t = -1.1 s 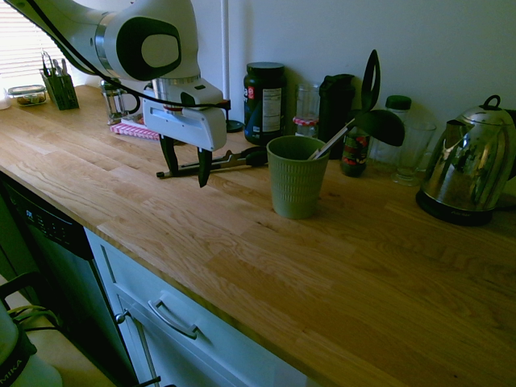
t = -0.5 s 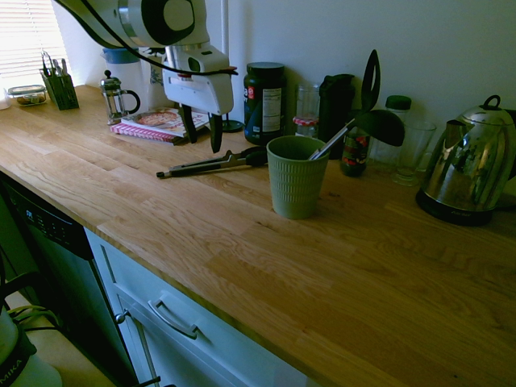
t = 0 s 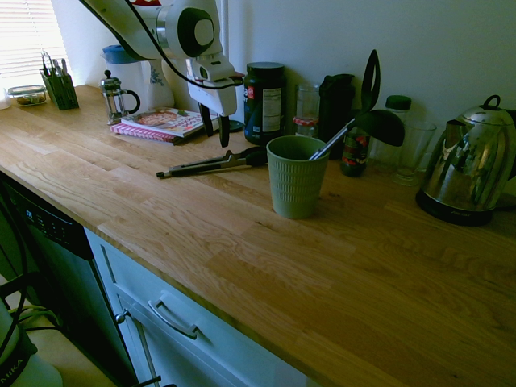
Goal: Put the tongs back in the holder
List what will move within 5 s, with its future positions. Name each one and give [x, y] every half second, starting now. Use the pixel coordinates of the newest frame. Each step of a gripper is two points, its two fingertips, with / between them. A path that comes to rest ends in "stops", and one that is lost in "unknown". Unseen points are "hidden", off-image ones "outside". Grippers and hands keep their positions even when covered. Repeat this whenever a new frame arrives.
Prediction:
black and steel tongs: [220, 162] [220, 162] [220, 162] [220, 162] [220, 160] [222, 140] [233, 73] [287, 41] [322, 66] [328, 97] [322, 121]
robot gripper: [210, 137]/[224, 148] [218, 142]/[232, 154] [220, 149]/[232, 162] [220, 154]/[228, 164] [221, 156]/[225, 163] [223, 135]/[226, 141] [235, 65]/[238, 69] [286, 30]/[290, 32] [320, 55]/[324, 55] [324, 91]/[328, 92] [317, 113]/[322, 115]

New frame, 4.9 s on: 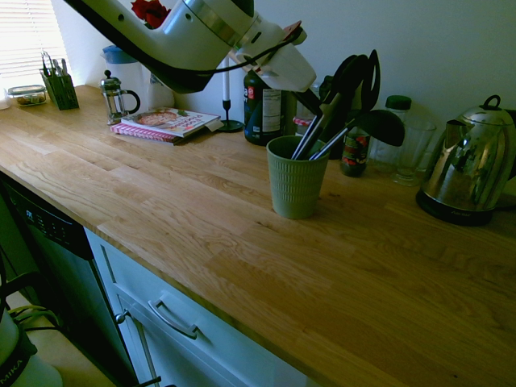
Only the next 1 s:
robot gripper: [318, 113]/[322, 114] [315, 116]/[325, 121] [254, 101]/[266, 105]

